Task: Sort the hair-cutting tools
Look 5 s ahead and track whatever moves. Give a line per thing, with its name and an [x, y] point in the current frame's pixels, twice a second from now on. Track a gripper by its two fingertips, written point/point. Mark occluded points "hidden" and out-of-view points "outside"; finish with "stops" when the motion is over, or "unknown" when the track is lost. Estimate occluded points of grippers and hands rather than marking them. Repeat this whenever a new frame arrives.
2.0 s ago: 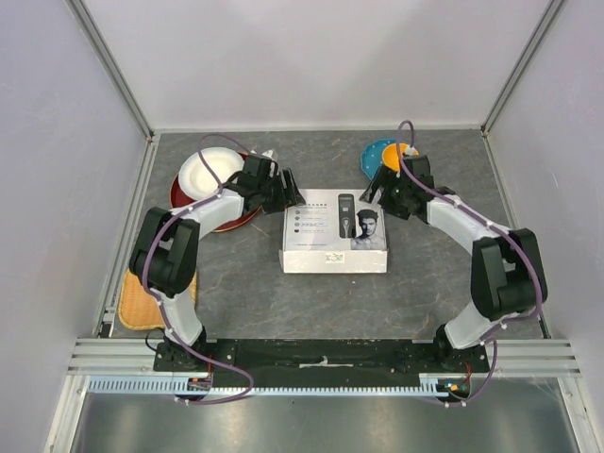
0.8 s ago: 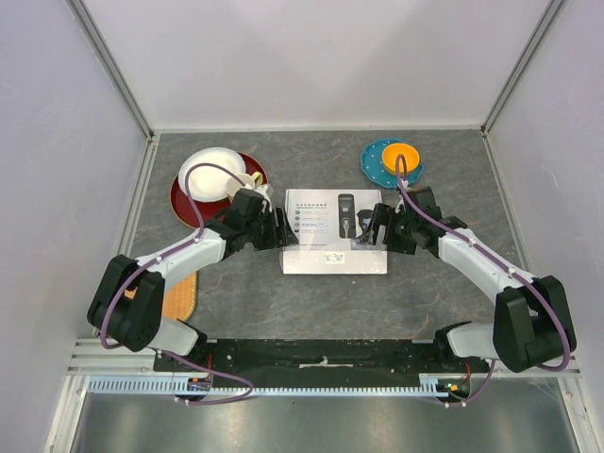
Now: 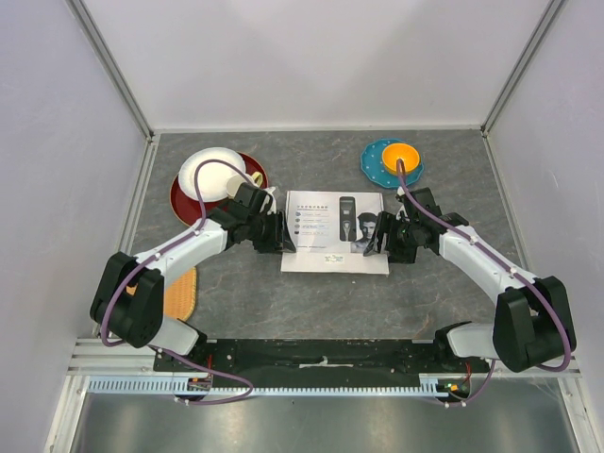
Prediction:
robot's left gripper: [284, 251]/[295, 250] [284, 251]/[294, 250] [285, 251]/[293, 250] [286, 252]/[293, 251] [287, 254]/[292, 253] [287, 254]/[293, 253] [288, 255]/[294, 255] [287, 255]/[301, 254] [277, 254]/[294, 255] [284, 266]/[294, 266] [281, 243]/[293, 245]
robot's right gripper: [365, 254]/[385, 260] [368, 257]/[385, 263] [371, 258]/[385, 262] [374, 258]/[387, 262] [376, 262]/[387, 266] [377, 262]/[388, 265] [379, 267]/[389, 270] [379, 266]/[389, 270] [378, 265]/[389, 269] [379, 266]/[389, 269] [375, 239]/[386, 243]

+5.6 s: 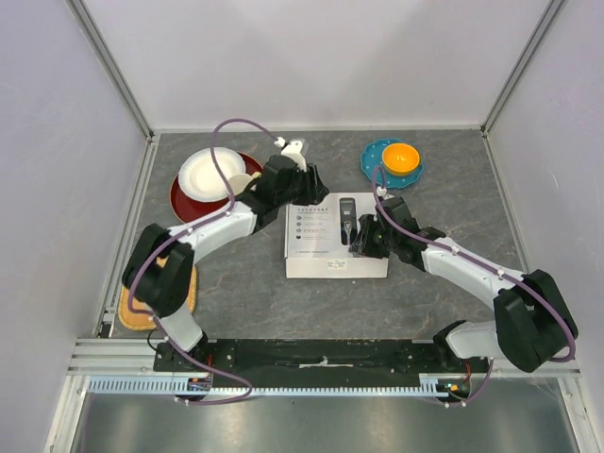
white hair clipper box: [336, 236] [336, 236] [336, 239] [332, 237] [327, 242] [328, 252] [333, 254] [338, 252] stops
robot's left gripper: [315, 190]/[328, 190] [325, 178]/[339, 178] [332, 195]/[337, 195] [325, 196]/[330, 196] [306, 209]/[310, 209] [294, 242]/[298, 242] [293, 247]/[299, 247] [300, 244]/[307, 245] [292, 241]/[308, 242] [296, 274]/[311, 276] [305, 276]/[314, 276]
robot's right gripper: [351, 250]/[356, 251] [348, 258]/[353, 258] [351, 274]/[355, 275] [351, 272]/[355, 273] [364, 261]/[370, 262] [371, 252]/[378, 254] [379, 222]/[382, 223] [370, 219]/[370, 219] [391, 219]/[398, 224] [391, 271]/[394, 272] [383, 289]/[383, 289]

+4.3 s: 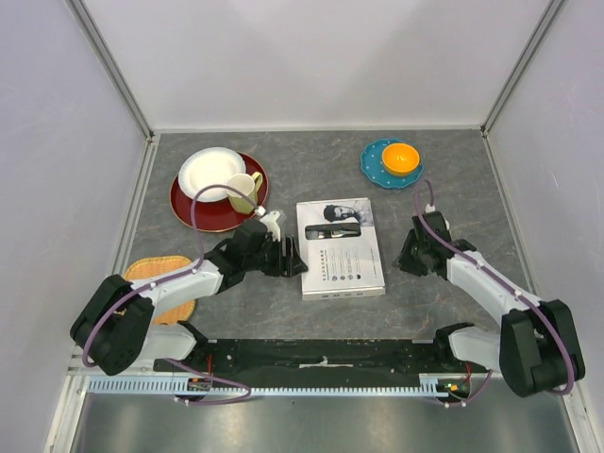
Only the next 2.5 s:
robot's left gripper: [291, 265]/[307, 267] [303, 276]/[313, 276] [304, 274]/[313, 275] [273, 239]/[300, 240] [247, 211]/[278, 214] [228, 202]/[262, 205]
robot's right gripper: [394, 264]/[400, 267] [385, 285]/[385, 285] [381, 290]/[381, 290] [400, 228]/[426, 244] [431, 187]/[462, 203] [437, 179]/[470, 195]

